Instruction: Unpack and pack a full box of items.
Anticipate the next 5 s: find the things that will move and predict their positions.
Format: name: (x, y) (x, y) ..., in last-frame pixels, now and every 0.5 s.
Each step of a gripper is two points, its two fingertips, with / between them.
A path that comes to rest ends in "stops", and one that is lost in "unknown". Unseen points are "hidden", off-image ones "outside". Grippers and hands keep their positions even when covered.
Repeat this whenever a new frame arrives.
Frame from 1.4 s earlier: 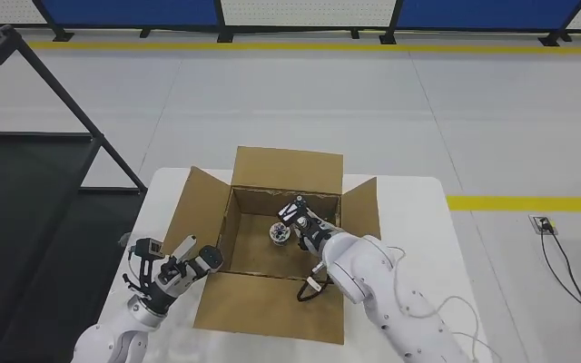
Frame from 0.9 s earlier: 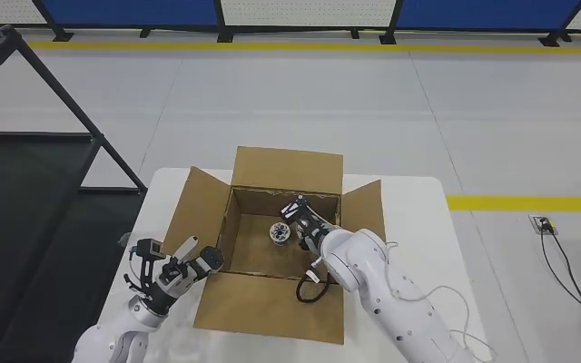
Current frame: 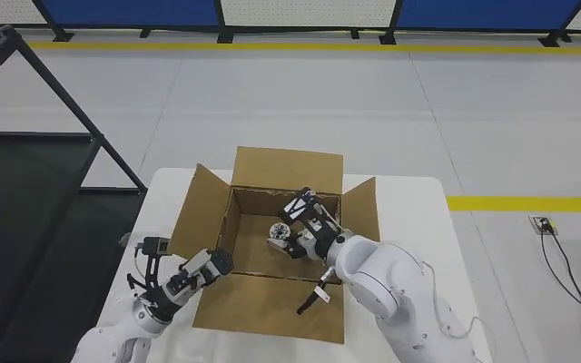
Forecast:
robot's left gripper: (229, 255)/(204, 252) (216, 261)/(168, 293) (154, 249)/(86, 277) (171, 237)/(121, 238) (203, 237)/(162, 231) (233, 239)/(203, 227) (245, 244)/(226, 228) (235, 247)/(217, 229) (246, 242)/(235, 221) (252, 244)/(245, 221) (254, 248)/(249, 223)
robot's right gripper: (267, 244)/(311, 204) (268, 236)/(314, 199) (319, 197)/(360, 182) (377, 183)/(408, 187) (363, 197)/(395, 197) (339, 215)/(369, 206) (310, 226)/(333, 210) (301, 229)/(327, 214) (284, 230)/(314, 218) (282, 234)/(315, 221) (277, 239)/(313, 223)

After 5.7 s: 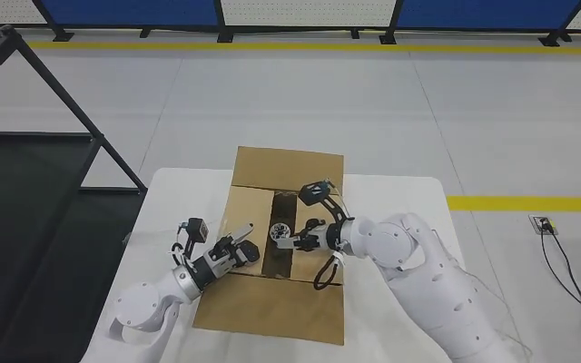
robot's left gripper: (255, 249)/(249, 223) (246, 247)/(227, 238) (213, 278)/(170, 282) (205, 283)/(162, 286) (188, 282)/(143, 282) (194, 297)/(158, 294) (203, 303)/(169, 299) (212, 304)/(180, 300) (216, 281)/(175, 283) (222, 252)/(200, 251) (236, 244)/(223, 242)
robot's right gripper: (276, 244)/(312, 226) (282, 227)/(312, 216) (302, 204)/(328, 200) (306, 204)/(334, 202) (327, 173)/(348, 181) (328, 162)/(345, 177) (343, 149)/(342, 168) (346, 153)/(342, 165) (334, 164)/(335, 166) (327, 167)/(332, 170) (321, 183)/(324, 194)

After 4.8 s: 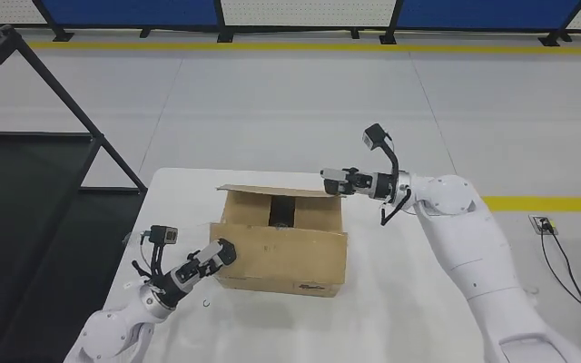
clear tape strip: (170, 231) (170, 231) (170, 231) (170, 231) (170, 231) (170, 231) (170, 231) (170, 231) (162, 223) (160, 220) (165, 223)
robot's left gripper: (231, 246)/(217, 244) (238, 241)/(226, 236) (245, 231)/(235, 220) (247, 229)/(237, 219) (218, 220)/(196, 212) (179, 248)/(143, 238) (194, 253)/(166, 235) (203, 238)/(180, 214) (189, 224)/(158, 203) (179, 213)/(140, 195) (189, 222)/(152, 199)
robot's right gripper: (322, 172)/(326, 181) (323, 189)/(323, 203) (323, 189)/(320, 209) (322, 204)/(320, 222) (321, 212)/(319, 227) (316, 212)/(316, 227) stops

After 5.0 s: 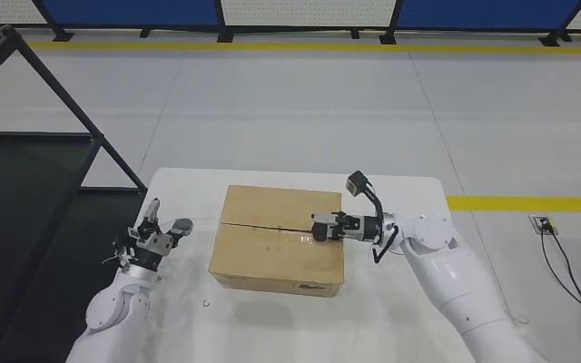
clear tape strip: (165, 223) (169, 212) (168, 209) (166, 204) (166, 197) (180, 187) (202, 182) (219, 185) (235, 188) (249, 191) (260, 194)
robot's left gripper: (189, 222)/(152, 199) (175, 207)/(130, 185) (156, 199)/(102, 182) (151, 189)/(89, 176) (150, 174)/(80, 164) (171, 163)/(104, 153) (209, 161)/(151, 150) (241, 168)/(197, 156) (256, 172)/(220, 161) (272, 175)/(244, 164) (292, 177)/(274, 166)
robot's right gripper: (314, 215)/(314, 229) (313, 216)/(314, 229) (312, 217)/(313, 230) (319, 211)/(319, 224) (322, 211)/(323, 226) (323, 211)/(324, 226) (322, 211)/(323, 226) (323, 212)/(323, 226) (324, 220)/(323, 233) (330, 216)/(328, 230) (335, 218)/(332, 231)

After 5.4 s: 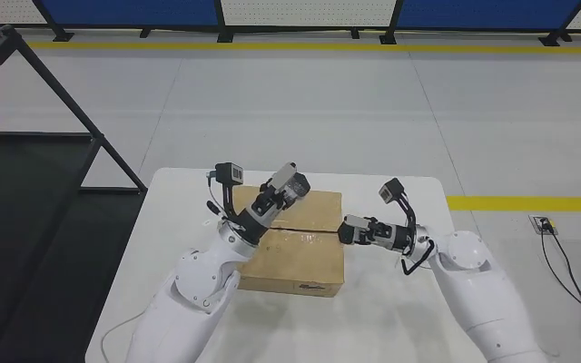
clear tape strip: (268, 196) (272, 201) (278, 207) (279, 214) (280, 221) (280, 227) stops
robot's left gripper: (301, 177)/(290, 165) (314, 180)/(309, 168) (327, 185)/(330, 173) (342, 194)/(354, 184) (352, 200)/(368, 194) (327, 180)/(324, 185) (184, 205)/(124, 223) (186, 239)/(131, 247) (186, 237)/(136, 243) (172, 237)/(116, 244) (168, 237)/(110, 244)
robot's right gripper: (346, 218)/(340, 230) (371, 219)/(358, 231) (379, 221)/(365, 232) (391, 224)/(374, 235) (392, 226)/(374, 237) (393, 245)/(384, 241) (391, 249)/(385, 237) (381, 235)/(368, 239) (339, 238)/(341, 242) (323, 226)/(323, 226) (317, 224)/(317, 225)

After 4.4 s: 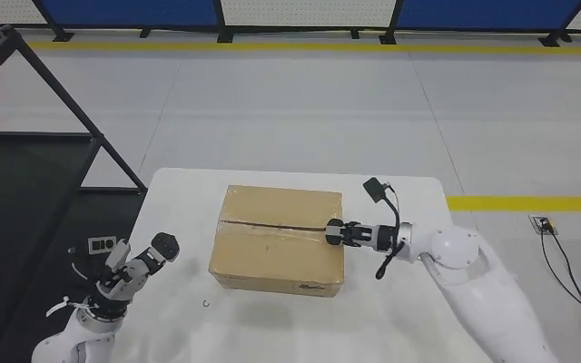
robot's left gripper: (175, 237)/(119, 244) (169, 237)/(112, 244) (161, 240)/(99, 249) (164, 246)/(107, 253) (159, 252)/(100, 260) (150, 261)/(87, 272) (140, 269)/(72, 281) (140, 271)/(72, 284) (154, 269)/(92, 278) (169, 264)/(113, 270) (182, 260)/(132, 262)
robot's right gripper: (323, 229)/(324, 229) (320, 224)/(320, 224) (303, 227)/(304, 227) (288, 224)/(288, 224) (272, 222)/(273, 222) (250, 220)/(251, 220) (230, 223)/(230, 224) (220, 224)/(220, 224) (234, 221)/(234, 221) (259, 223)/(260, 223) (282, 225)/(282, 225)

